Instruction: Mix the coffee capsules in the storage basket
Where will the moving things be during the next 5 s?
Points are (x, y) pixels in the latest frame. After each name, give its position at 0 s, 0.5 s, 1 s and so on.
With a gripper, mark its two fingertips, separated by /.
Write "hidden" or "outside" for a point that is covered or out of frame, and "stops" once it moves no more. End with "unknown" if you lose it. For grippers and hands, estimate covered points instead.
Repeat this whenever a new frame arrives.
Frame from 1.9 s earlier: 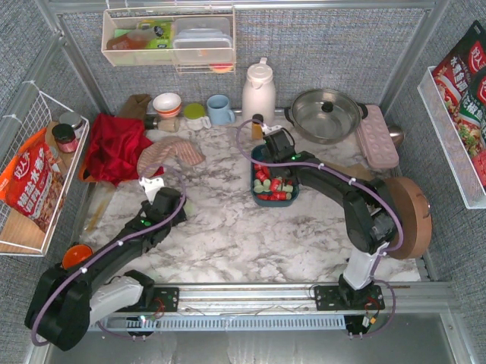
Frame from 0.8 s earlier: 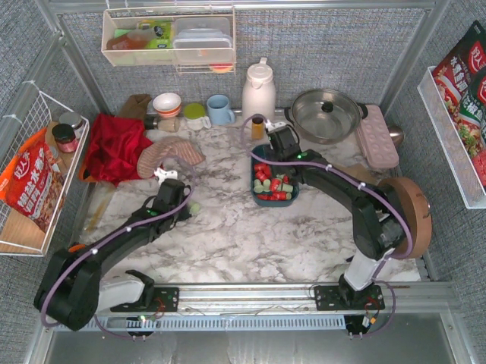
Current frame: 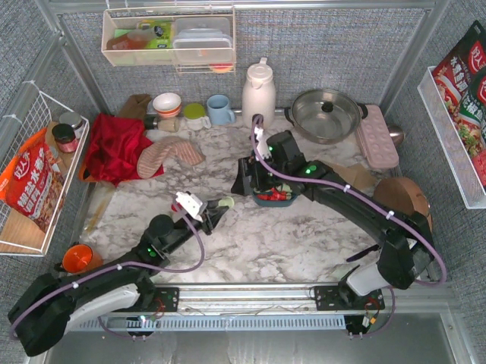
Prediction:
pale green coffee capsule: (226, 202) hidden hidden hidden hidden (270, 159) (270, 159) (270, 159) (270, 159) hidden hidden
pale green coffee capsule: hidden hidden hidden hidden hidden (188, 206) (188, 206) (188, 206) hidden (224, 204) hidden
robot's left gripper: (223, 201)/(228, 206) (227, 198)/(232, 203) (223, 195)/(233, 204) (184, 203)/(209, 204) (155, 225)/(178, 213) (163, 226)/(183, 216) (160, 223)/(174, 216) (167, 216)/(174, 213) (174, 206)/(182, 203) (216, 200)/(223, 205) (230, 200)/(237, 207)
robot's right gripper: (232, 189)/(250, 183) (222, 201)/(238, 195) (225, 199)/(233, 196) (259, 168)/(271, 165) (276, 151)/(292, 148) (280, 164)/(300, 161) (278, 166)/(299, 164) (280, 164)/(301, 162) (277, 163)/(298, 161) (250, 175)/(267, 170) (226, 207)/(239, 197)

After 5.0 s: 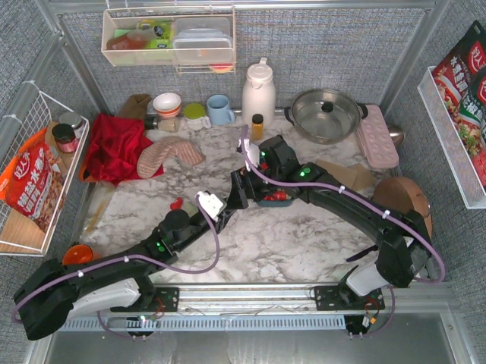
robot's left gripper: (230, 199)/(237, 207) (231, 200)/(238, 208) (227, 197)/(238, 208) (202, 195)/(226, 208) (186, 206)/(212, 210) (181, 209)/(207, 210) (173, 210)/(198, 205) (180, 207)/(200, 202) (184, 206)/(201, 200) (185, 209)/(197, 205) (191, 204)/(200, 201)
robot's right gripper: (226, 207)/(239, 197) (223, 209)/(232, 202) (224, 207)/(230, 203) (245, 187)/(253, 183) (282, 166)/(291, 163) (280, 160)/(293, 155) (283, 171)/(300, 167) (283, 175)/(301, 171) stops

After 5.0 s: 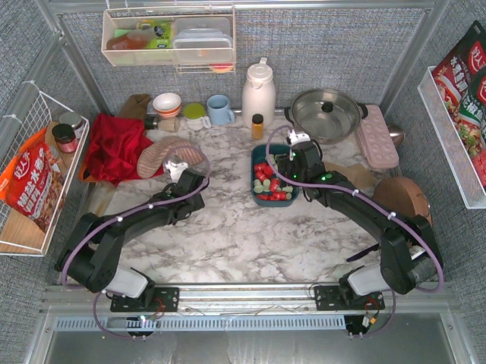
pale green coffee capsule: hidden hidden hidden hidden hidden (249, 199) (259, 179) hidden (266, 157) stops
robot's left gripper: (191, 204)/(200, 201) (210, 195)/(219, 196) (235, 202)/(243, 210) (239, 202)/(247, 209) (241, 201)/(249, 209) (229, 194)/(251, 212) (194, 195)/(221, 201) (168, 206)/(194, 201) (168, 208)/(188, 202) (168, 201)/(189, 195) (169, 210)/(188, 194)
robot's right gripper: (281, 175)/(299, 171) (269, 171)/(286, 167) (241, 193)/(255, 187) (234, 204)/(246, 199) (237, 207)/(243, 204) (241, 202)/(245, 201) (268, 169)/(274, 168) (259, 152)/(275, 152) (277, 175)/(294, 174) stops

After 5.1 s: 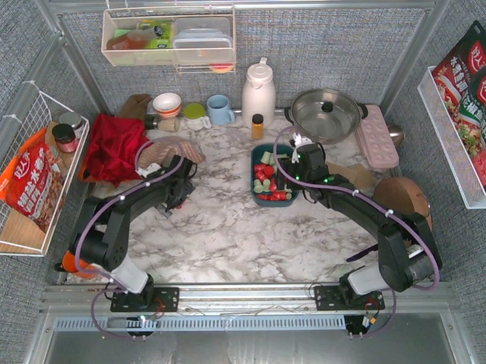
red coffee capsule: (176, 205) (176, 205) hidden hidden hidden (220, 206) (226, 209) (227, 206) hidden hidden (289, 193)
robot's left gripper: (170, 211)/(186, 193) (169, 211)/(181, 196) (174, 209)/(181, 199) (179, 199)/(188, 191) (200, 190)/(212, 190) (218, 201)/(228, 209) (226, 204)/(235, 215) (227, 201)/(237, 214) (207, 193)/(230, 209) (179, 198)/(205, 203) (160, 206)/(186, 204)
robot's right gripper: (276, 179)/(293, 177) (276, 179)/(294, 176) (276, 178)/(294, 176) (276, 178)/(294, 175) (267, 178)/(285, 174) (239, 199)/(254, 192) (226, 209)/(237, 202) (226, 211)/(230, 208) (256, 187)/(261, 185) (280, 188)/(294, 184) (301, 188)/(327, 187)

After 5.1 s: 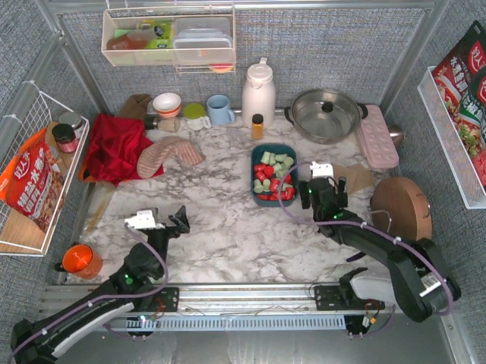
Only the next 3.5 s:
robot's left gripper: (158, 208)/(184, 205) (144, 205)/(169, 199) (131, 201)/(154, 188) (130, 195)/(156, 187) (124, 205)/(150, 198) (113, 187)/(137, 176) stops
robot's right gripper: (311, 192)/(337, 191) (326, 185)/(351, 189) (319, 182)/(343, 183) stops

